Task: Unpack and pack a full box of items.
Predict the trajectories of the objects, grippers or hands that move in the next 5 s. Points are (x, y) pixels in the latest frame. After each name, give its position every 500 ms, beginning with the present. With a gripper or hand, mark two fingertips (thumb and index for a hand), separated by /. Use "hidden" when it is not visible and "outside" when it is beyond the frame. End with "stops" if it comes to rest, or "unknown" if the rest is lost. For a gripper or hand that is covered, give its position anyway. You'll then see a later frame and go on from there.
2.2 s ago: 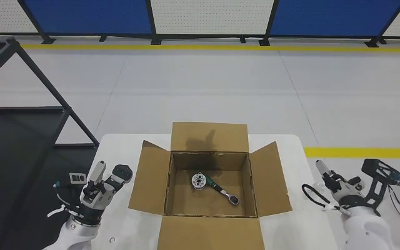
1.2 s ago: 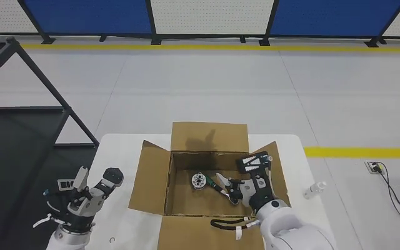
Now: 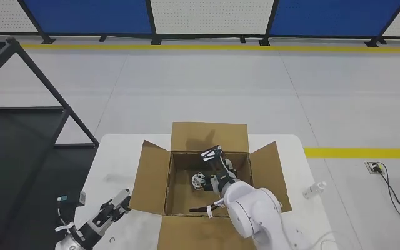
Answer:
open cardboard box: (211, 184) (214, 183) (209, 183) (204, 184) (200, 185) (196, 185) stops
round silver metal part: (199, 181) (201, 181) (196, 181) (192, 181) (189, 181) (186, 181) (194, 176) (201, 171) (208, 166) (230, 164) (269, 160)
green-handled ratchet wrench: (219, 189) hidden hidden hidden hidden hidden hidden hidden hidden (207, 189) (207, 189)
robot's left gripper: (128, 199)/(126, 191) (138, 192)/(138, 192) (131, 192)/(131, 192) (119, 194)/(119, 194) (115, 193)/(115, 192) (104, 197)/(90, 186) (98, 191)/(75, 182) (101, 191)/(78, 182) (111, 188)/(93, 179) (114, 187)/(96, 177) (116, 187)/(98, 177)
robot's right gripper: (194, 179)/(229, 163) (194, 181)/(229, 165) (192, 183)/(225, 166) (187, 185)/(219, 166) (185, 191)/(216, 171) (175, 193)/(203, 172) (175, 191)/(198, 174) (175, 177)/(186, 169) (192, 174)/(208, 163) (229, 166)/(249, 158) (255, 154)/(276, 151)

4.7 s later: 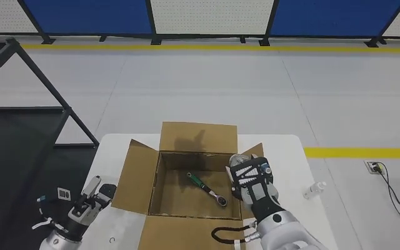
round silver metal part: (239, 164) (289, 157) (313, 194) (296, 201) (291, 199) (288, 198) (288, 199) (288, 199) hidden (288, 199) (288, 199)
robot's left gripper: (114, 187)/(96, 177) (118, 186)/(101, 175) (101, 176)/(77, 166) (100, 176)/(73, 166) stops
robot's right gripper: (229, 166)/(249, 158) (282, 154)/(303, 155) (306, 190)/(325, 193) (289, 198)/(306, 200) (285, 198)/(301, 199) (281, 196)/(296, 197) (281, 197)/(296, 199) (278, 194)/(316, 202) (290, 179)/(340, 188) (220, 174)/(270, 154) (188, 186)/(227, 161)

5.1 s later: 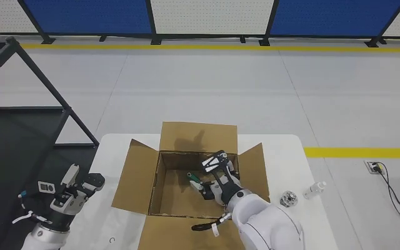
green-handled ratchet wrench: (207, 189) (207, 189) (207, 189) (207, 189) (207, 189) (207, 189) (206, 189) (204, 188) (203, 187) (198, 182) (196, 176)
robot's right gripper: (190, 184)/(228, 162) (189, 185)/(227, 163) (183, 185)/(213, 164) (191, 193)/(218, 172) (193, 198)/(216, 174) (200, 197)/(211, 181) (201, 194)/(210, 183) (202, 195)/(208, 187) (203, 190)/(204, 189) (192, 178)/(192, 177) (197, 178)/(198, 177)

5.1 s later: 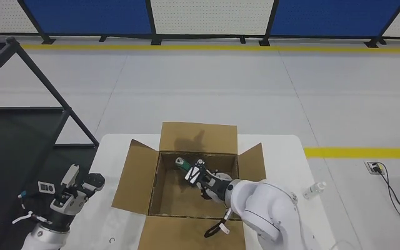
green-handled ratchet wrench: (196, 175) (195, 176) (234, 162) (299, 159) (323, 183) (325, 200) (326, 218) (321, 222) (312, 226) (308, 225) (305, 223)
robot's right gripper: (198, 178)/(199, 177) (196, 178)/(197, 177) (230, 160)/(231, 159) (293, 158)/(295, 158) (319, 186)/(320, 186) (316, 188)/(317, 187) (322, 215)/(323, 215) (319, 218)/(319, 219) (310, 223)/(311, 224) (305, 220)/(306, 221) (304, 221)/(305, 222)

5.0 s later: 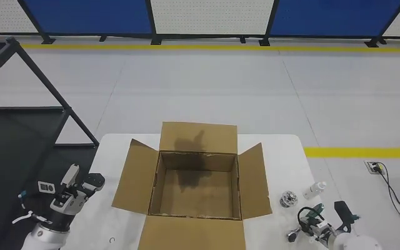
robot's right gripper: (304, 221)/(305, 222) (303, 223)/(303, 224) (300, 217)/(308, 230) (311, 206)/(325, 227) (316, 203)/(336, 227) (316, 203)/(336, 227) (313, 207)/(342, 228) (316, 211)/(360, 231) (313, 212)/(359, 230) (309, 218)/(356, 235) (302, 217)/(346, 234)

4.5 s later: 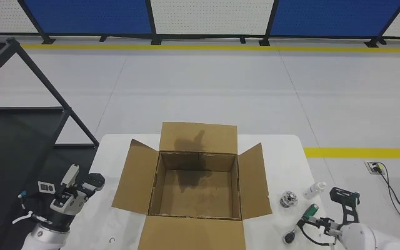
green-handled ratchet wrench: (301, 223) (301, 223) (301, 223) (301, 223) (303, 224) (303, 226) (303, 227) (317, 221) (331, 212) (330, 212) (304, 188)
robot's right gripper: (309, 218)/(356, 235) (302, 217)/(346, 234) (300, 218)/(343, 234) (294, 218)/(332, 234) (298, 221)/(314, 229) (298, 224)/(310, 230) (303, 228)/(304, 228) (317, 219)/(318, 220) (328, 211)/(329, 212) (327, 211)/(328, 211) (304, 176)/(305, 175)

